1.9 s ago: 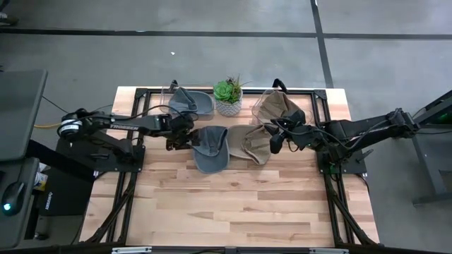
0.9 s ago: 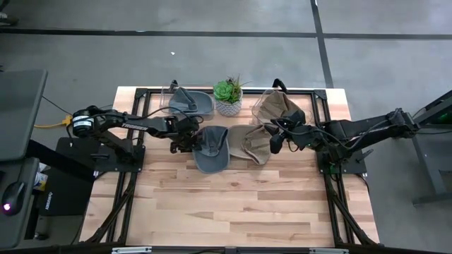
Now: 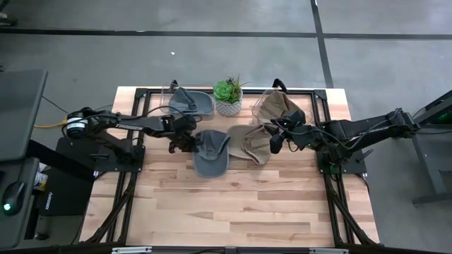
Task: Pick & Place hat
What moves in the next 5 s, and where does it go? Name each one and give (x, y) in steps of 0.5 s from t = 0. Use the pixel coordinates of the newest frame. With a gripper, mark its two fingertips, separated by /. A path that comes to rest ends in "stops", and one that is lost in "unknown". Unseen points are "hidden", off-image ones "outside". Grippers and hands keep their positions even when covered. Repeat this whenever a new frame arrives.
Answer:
blue baseball cap: (211, 153) (213, 145) (210, 128) (206, 122) (205, 122) (201, 114) (191, 95) (181, 77) (175, 67) (178, 70) (181, 73)
robot's left gripper: (198, 151)/(198, 151) (199, 143)/(199, 143) (197, 128)/(197, 128) (192, 122)/(192, 122) (191, 122)/(191, 122) (190, 114)/(190, 114) (177, 91)/(177, 91) (170, 82)/(170, 82) (168, 81)/(168, 81) (174, 83)/(174, 83) (178, 86)/(178, 86)

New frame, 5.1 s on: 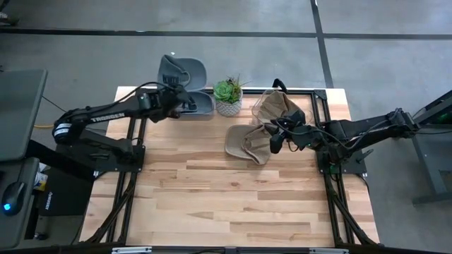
blue baseball cap: (182, 73) (186, 77) (190, 80) (191, 89) (190, 93) (191, 96) stops
robot's left gripper: (179, 87)/(179, 87) (183, 85)/(183, 85) (187, 86)/(187, 86) (187, 100)/(187, 100) (185, 101)/(185, 101) (186, 107)/(186, 107) (187, 110)/(187, 110) (187, 111)/(187, 109) (188, 111)/(190, 105) (190, 105)/(192, 97) (189, 107)/(191, 100)

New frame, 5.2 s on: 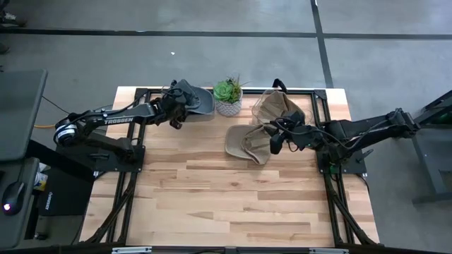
robot's left gripper: (190, 109)/(193, 102) (192, 110)/(195, 103) (191, 105)/(194, 98) (190, 108)/(193, 102) (185, 109)/(189, 103) (196, 118)/(200, 113) (201, 133)/(205, 131) (204, 147)/(208, 148) (214, 146)/(216, 148) (217, 139)/(221, 141) (225, 134)/(232, 140)
robot's right gripper: (264, 128)/(269, 122) (264, 128)/(269, 122) (264, 128)/(269, 122) (264, 128)/(269, 122) (264, 128)/(269, 122) (264, 129)/(269, 124) (256, 146)/(260, 139) (253, 154)/(256, 147) (252, 158)/(257, 153) (254, 162)/(259, 158) (257, 168)/(262, 162)

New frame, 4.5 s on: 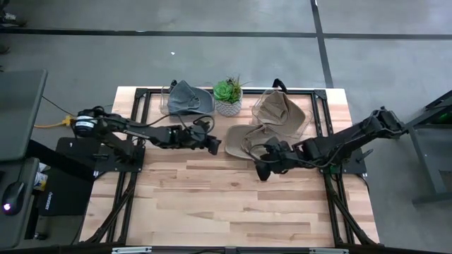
tan baseball cap: (251, 143) (251, 143) (251, 143) (251, 143) (251, 143) (251, 143) (251, 143) (252, 141) (253, 143) (253, 164) (260, 166)
robot's left gripper: (217, 139)/(221, 141) (225, 134)/(232, 140) (224, 129)/(232, 132) (226, 127)/(233, 131) (227, 128)/(235, 132) (233, 128)/(241, 132) (233, 130)/(239, 134) (233, 135)/(233, 135) (233, 143)/(233, 143) (231, 170)/(231, 170) (243, 176)/(243, 176)
robot's right gripper: (254, 162)/(259, 158) (257, 168)/(262, 162) (264, 179)/(268, 173) (266, 182)/(269, 176) (265, 182)/(269, 175) (265, 182)/(269, 176) (265, 182)/(269, 176) (265, 182)/(269, 176) (264, 177)/(270, 174) (263, 173)/(269, 172) (262, 171)/(269, 170)

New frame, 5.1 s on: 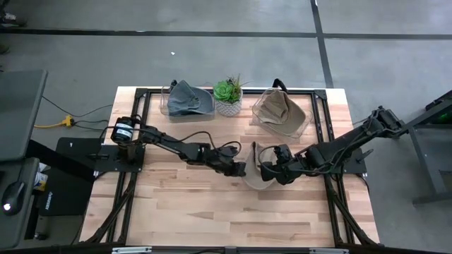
robot's right gripper: (263, 172)/(269, 170) (264, 172)/(270, 171) (258, 195)/(263, 192) (251, 204)/(257, 203) (267, 199)/(274, 198) (264, 192)/(270, 191) (265, 192)/(272, 192) (260, 187)/(267, 186) (261, 183)/(262, 183) (267, 184)/(267, 184) (284, 178)/(284, 178)

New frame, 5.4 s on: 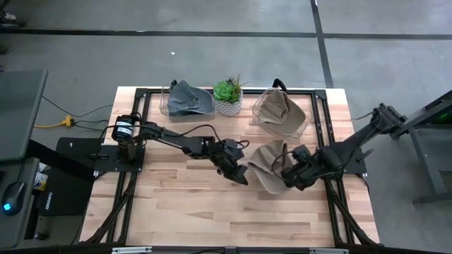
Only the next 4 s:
tan baseball cap: (273, 166) (276, 160) (280, 155) (283, 150) (282, 139) (280, 129) (278, 117) (279, 109) (282, 100)
robot's left gripper: (242, 184)/(247, 185) (233, 175)/(237, 179) (226, 144)/(229, 150) (203, 122)/(204, 125) (187, 125)/(189, 126) (182, 131)/(183, 131) (182, 135)/(184, 135) stops
robot's right gripper: (294, 172)/(294, 172) (302, 165)/(302, 165) (304, 160)/(304, 160) (309, 154)/(309, 154) (308, 145)/(308, 145) (309, 134)/(309, 134) (306, 122)/(306, 122) (306, 115)/(306, 115) (310, 104)/(310, 104)

